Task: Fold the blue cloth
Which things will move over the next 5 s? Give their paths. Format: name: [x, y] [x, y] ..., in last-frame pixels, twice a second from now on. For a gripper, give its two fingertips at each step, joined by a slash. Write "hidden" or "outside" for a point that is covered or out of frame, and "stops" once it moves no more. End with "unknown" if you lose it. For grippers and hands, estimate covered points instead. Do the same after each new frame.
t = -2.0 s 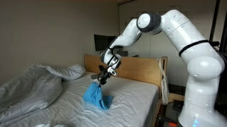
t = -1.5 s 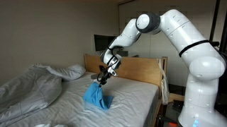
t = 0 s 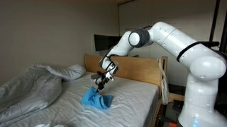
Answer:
gripper: [97, 92]/[97, 92] [97, 92]/[97, 92] [95, 93]/[95, 93] [95, 97]/[95, 97] [96, 99]/[96, 99] [95, 98]/[94, 98] [96, 97]/[96, 96] [99, 95]/[98, 93] [96, 92]/[96, 90] [94, 91]/[95, 89] [94, 90]/[97, 91]

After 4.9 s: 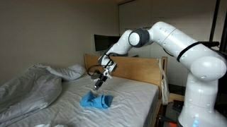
gripper: [94, 90]/[96, 90] [96, 91]/[101, 93] [106, 92]/[111, 94] [107, 92]/[112, 93] [107, 90]/[111, 92] [105, 92]/[107, 94] [102, 93]/[104, 95] [101, 95]/[103, 97] [101, 96]/[104, 98] [101, 98]/[103, 99] [102, 99]/[102, 100]

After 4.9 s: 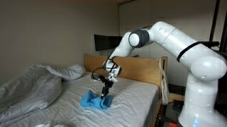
gripper: [102, 99]/[102, 100] [103, 97]/[104, 97] [107, 93]/[108, 94] [106, 93]/[107, 93] [105, 93]/[108, 95] [104, 93]/[106, 97] [103, 97]/[105, 101] [102, 100]/[104, 104] [103, 102]/[104, 103] [106, 101]/[106, 101] [109, 98]/[109, 98]

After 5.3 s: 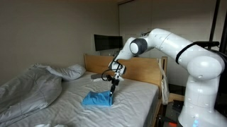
gripper: [110, 97]/[110, 97] [112, 98]/[112, 98] [111, 99]/[111, 100] [112, 95]/[112, 97] [112, 90]/[112, 91] [106, 88]/[106, 89] [102, 93]/[101, 93] [106, 95]/[106, 95] [108, 98]/[107, 98] [108, 98]/[108, 98] [110, 97]/[110, 97]

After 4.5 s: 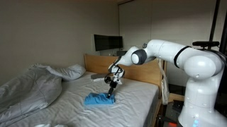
gripper: [108, 98]/[108, 98] [110, 97]/[110, 97] [112, 95]/[112, 95] [111, 91]/[111, 91] [107, 87]/[107, 87] [102, 87]/[102, 87] [101, 88]/[101, 88] [105, 89]/[105, 89] [106, 89]/[106, 89] [107, 89]/[106, 88] [108, 89]/[105, 87]

